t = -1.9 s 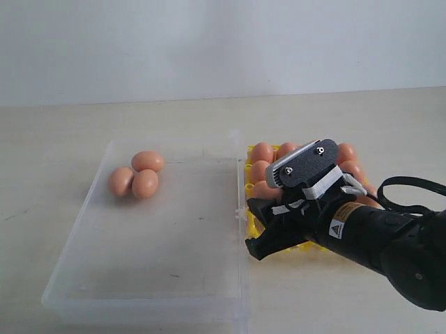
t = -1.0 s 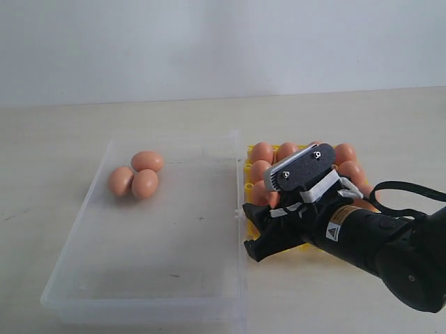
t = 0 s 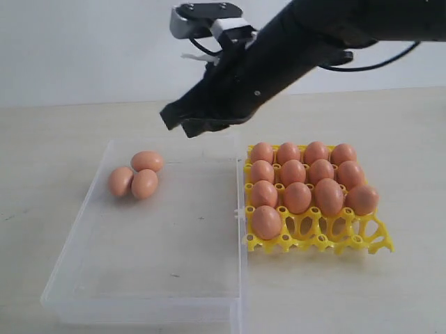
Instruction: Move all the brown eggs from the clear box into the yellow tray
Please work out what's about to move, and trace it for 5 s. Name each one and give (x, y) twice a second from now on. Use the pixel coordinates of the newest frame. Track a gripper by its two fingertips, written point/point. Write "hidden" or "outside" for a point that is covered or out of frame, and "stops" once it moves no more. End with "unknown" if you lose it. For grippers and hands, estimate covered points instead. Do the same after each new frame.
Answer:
brown egg: (145, 184) (145, 184) (145, 184) (145, 184) (145, 184) (147, 185) (150, 164) (186, 144) (237, 152) (283, 171) hidden
robot's right gripper: (188, 132)/(190, 131) (143, 153)/(167, 151) (135, 157)/(158, 158) (131, 168)/(160, 171) (131, 173)/(164, 176) (135, 177)/(160, 180) (125, 156)/(151, 151) (166, 150)/(192, 144) (238, 141)/(268, 131) (278, 168)/(307, 160) (291, 197)/(320, 188)

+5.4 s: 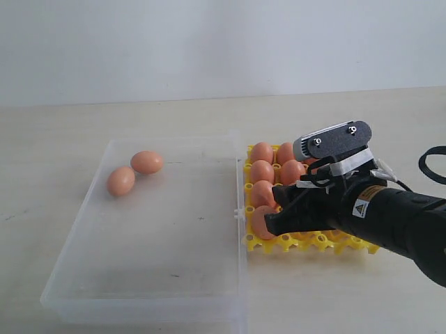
robot's right gripper: (274, 195)/(301, 184) (275, 207)/(302, 196) (276, 206)/(303, 195) (277, 205)/(303, 195) (277, 202)/(303, 192) (278, 198)/(312, 187) (248, 174)/(250, 173) (154, 148)/(155, 147) (132, 162)/(156, 146) (133, 169)/(156, 153) (137, 180)/(159, 164)

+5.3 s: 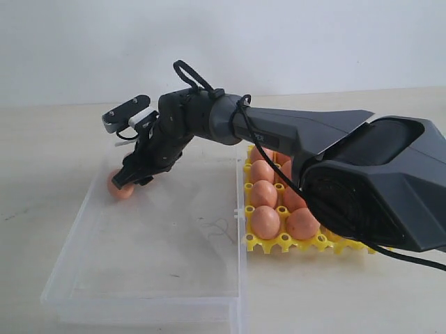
brown egg: hidden hidden hidden (149, 153) (205, 152) (275, 185) (332, 211) (339, 207) (340, 208) (334, 219) (332, 223)
brown egg: (121, 184) (119, 185) (116, 193) (118, 186) (115, 193) stops
robot's right gripper: (136, 181)/(157, 164) (128, 174)/(149, 160) (132, 186)/(153, 171) (131, 172)/(153, 157) (189, 173)/(215, 160) (307, 196)/(338, 192) (320, 228)/(351, 223) (326, 221)/(359, 218) (325, 221)/(358, 218) (314, 224)/(350, 219) (310, 205)/(349, 201)

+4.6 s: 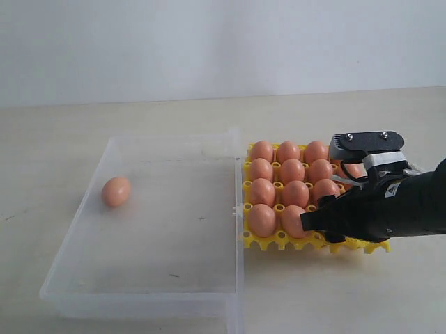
brown egg: (116, 191) (116, 191) (116, 191) (116, 191) (116, 191) (116, 191) (117, 191) (120, 188) (127, 161) hidden hidden
robot's right gripper: (312, 224)/(351, 219) (308, 193)/(348, 190) (304, 177)/(333, 177) (225, 177)/(226, 177) (116, 164)/(149, 159) (96, 177)/(129, 180) (101, 185)/(132, 188) (107, 189)/(134, 191) (113, 164)/(140, 162) (172, 153)/(201, 148) (285, 145)/(320, 141)

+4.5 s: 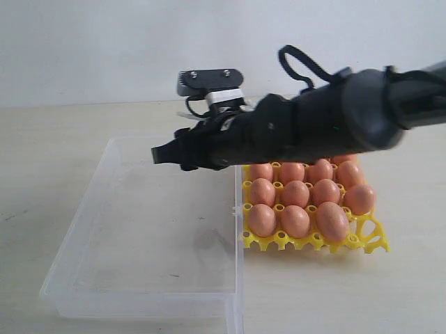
brown egg: (262, 221) (262, 221) (262, 221) (262, 221) (262, 221) (262, 221) (259, 218) (255, 217) (251, 216) (247, 216) (246, 216)
brown egg: (295, 221) (295, 221) (295, 221) (295, 221) (295, 221) (295, 221) (292, 219) (288, 219) (284, 219) (280, 219) (279, 219)
brown egg: (332, 223) (332, 223) (332, 223) (332, 223) (332, 223) (332, 223) (327, 219) (324, 219) (320, 219) (317, 220) (316, 221)
brown egg: hidden hidden (353, 176) (358, 197) (363, 219) (379, 210) (365, 211) (358, 215) (354, 218) (351, 222) (351, 223)
clear plastic box: (157, 226) (157, 226) (157, 226) (157, 226) (157, 226) (157, 226) (154, 225) (151, 223) (148, 222) (145, 220) (144, 220)
yellow egg tray: (310, 200) (310, 200) (310, 200) (310, 200) (310, 200) (310, 200) (307, 198) (303, 198) (300, 198) (297, 198) (297, 198)
robot's right gripper: (172, 153)/(201, 148) (285, 145)/(320, 141) (341, 186)/(379, 182) (352, 217)/(391, 214) (346, 227)/(382, 225) (357, 215)/(395, 214) (346, 221)/(381, 219) (338, 224)/(372, 221) (331, 226)/(376, 222) (306, 201)/(349, 198) (320, 175)/(363, 172)

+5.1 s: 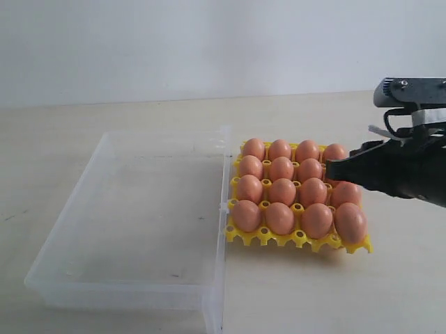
robot's right gripper: (347, 159)/(373, 158) outside outside outside outside outside outside outside outside outside outside

